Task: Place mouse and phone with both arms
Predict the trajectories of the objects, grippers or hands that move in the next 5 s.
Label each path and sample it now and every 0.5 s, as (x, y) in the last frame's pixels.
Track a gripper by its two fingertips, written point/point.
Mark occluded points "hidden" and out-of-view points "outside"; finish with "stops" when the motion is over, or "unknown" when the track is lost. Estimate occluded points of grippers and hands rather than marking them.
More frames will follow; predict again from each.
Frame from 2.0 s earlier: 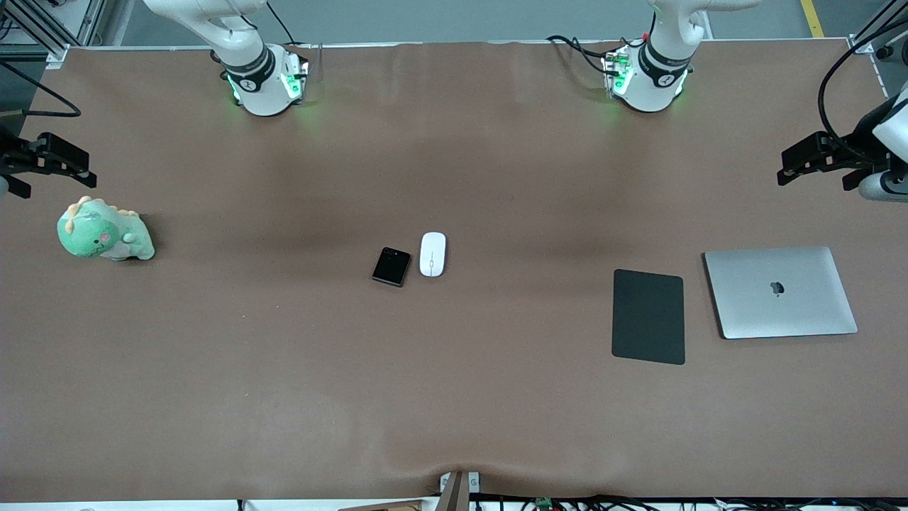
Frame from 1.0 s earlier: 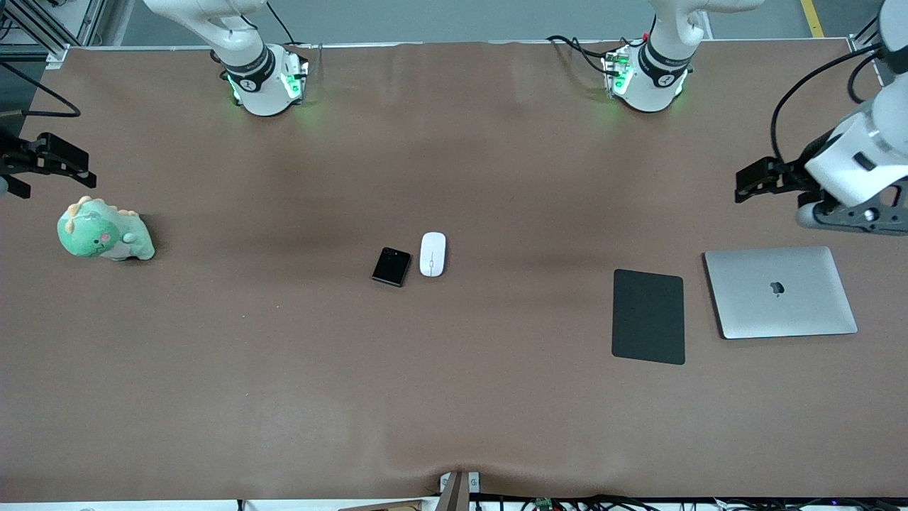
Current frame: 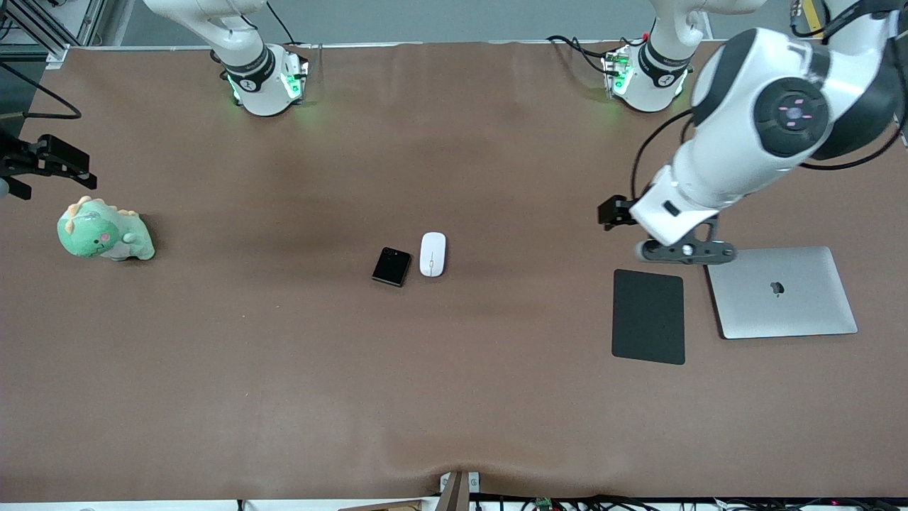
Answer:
white computer mouse: (433, 254) (433, 254) (433, 254) (433, 254) (433, 254) (433, 254) (433, 254) (433, 255) (445, 260) (477, 269) hidden
robot's left gripper: (609, 226)/(660, 228) (535, 232)/(582, 231) (487, 237)/(531, 237) (445, 247)/(486, 244) (421, 253)/(460, 248) (412, 254)/(448, 250) (416, 253)/(451, 250) (421, 255)/(445, 253) (421, 261)/(444, 258) (455, 270)/(481, 263) (514, 285)/(542, 277)
robot's right gripper: (33, 194)/(94, 185) (33, 196)/(94, 186) (36, 214)/(96, 205) (27, 238)/(87, 231) (53, 265)/(104, 260) (58, 268)/(107, 263) (82, 286)/(128, 282) (126, 289)/(169, 282) (177, 284)/(219, 274) (242, 272)/(282, 260) (313, 274)/(353, 267)

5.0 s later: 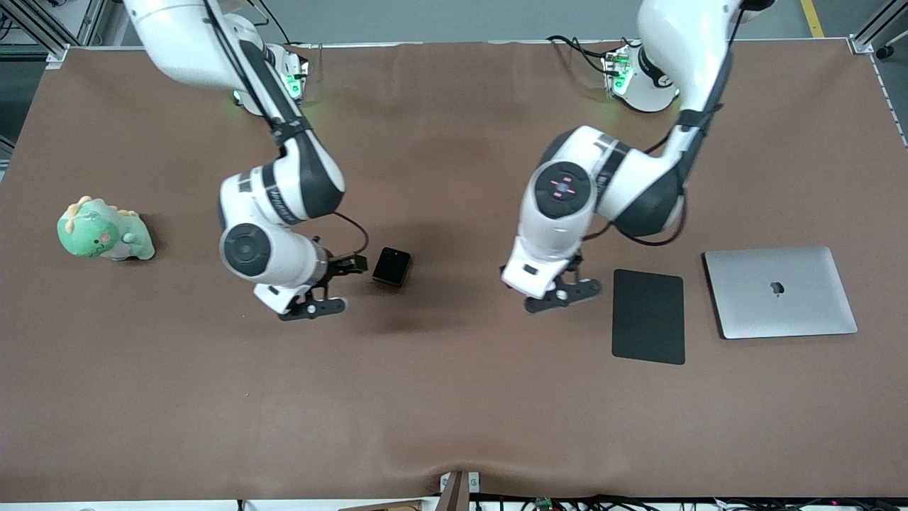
white computer mouse: hidden (620, 284) (663, 289) (660, 301) (657, 312) (650, 319) stops
small black phone: (392, 267) (392, 267) (392, 267) (392, 267) (392, 267) (392, 267) (392, 267) (384, 272) (358, 278) (315, 287) (272, 284)
robot's left gripper: (520, 285)/(548, 277) (606, 293)/(635, 289) (648, 295)/(677, 294) (656, 305)/(682, 306) (643, 314)/(667, 316) (637, 319)/(661, 320) (629, 321)/(663, 323) (639, 324)/(678, 327) (683, 312)/(728, 312) (726, 271)/(779, 271) (744, 225)/(801, 229)
robot's right gripper: (318, 275)/(358, 268) (341, 283)/(380, 279) (355, 275)/(392, 275) (368, 267)/(404, 271) (366, 262)/(401, 268) (373, 259)/(407, 267) (375, 261)/(409, 268) (374, 265)/(402, 271) (344, 275)/(373, 282) (296, 283)/(327, 288) (252, 284)/(282, 286)

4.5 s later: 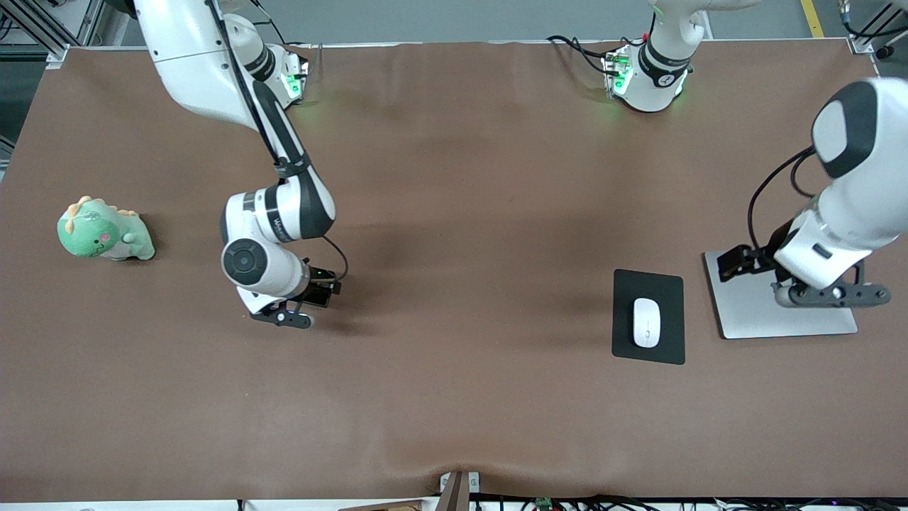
small black phone: (318, 287) (275, 284) (233, 281) (208, 276) stops
robot's left gripper: (724, 276)/(776, 276) (743, 228)/(800, 232) (759, 194)/(820, 199) (772, 175)/(833, 181) (766, 172)/(827, 178) (757, 179)/(816, 185) (759, 182)/(818, 188) (762, 187)/(822, 193) (755, 185)/(816, 193) (771, 187)/(832, 192) (773, 187)/(834, 192)
robot's right gripper: (300, 283)/(330, 288) (256, 284)/(286, 286) (213, 282)/(242, 281) (191, 272)/(219, 271) (187, 266)/(221, 264) (164, 297)/(202, 292) (94, 337)/(142, 330) (15, 342)/(78, 331) outside/(55, 243) outside/(44, 187) outside/(43, 163)

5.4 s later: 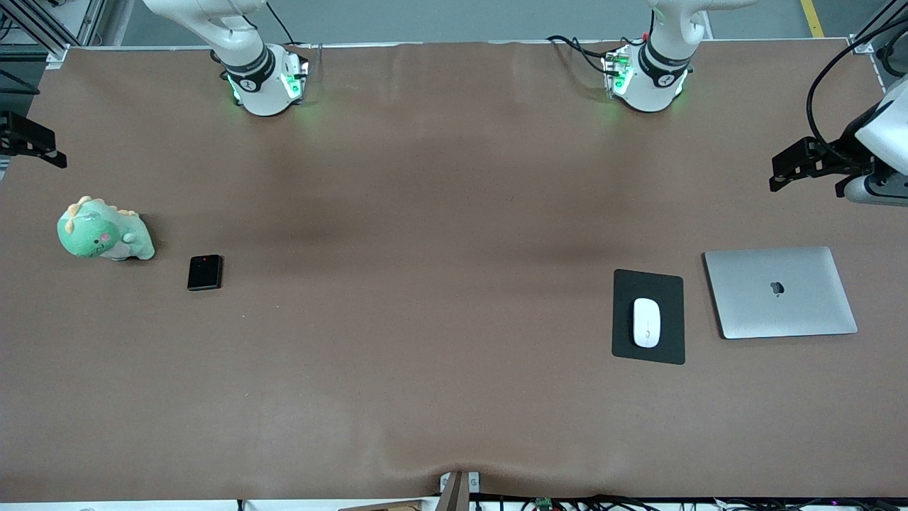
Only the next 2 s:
robot's right gripper: (2, 178)/(65, 163) (18, 175)/(78, 160) (20, 180)/(81, 165) (26, 184)/(87, 169) (27, 183)/(87, 169)

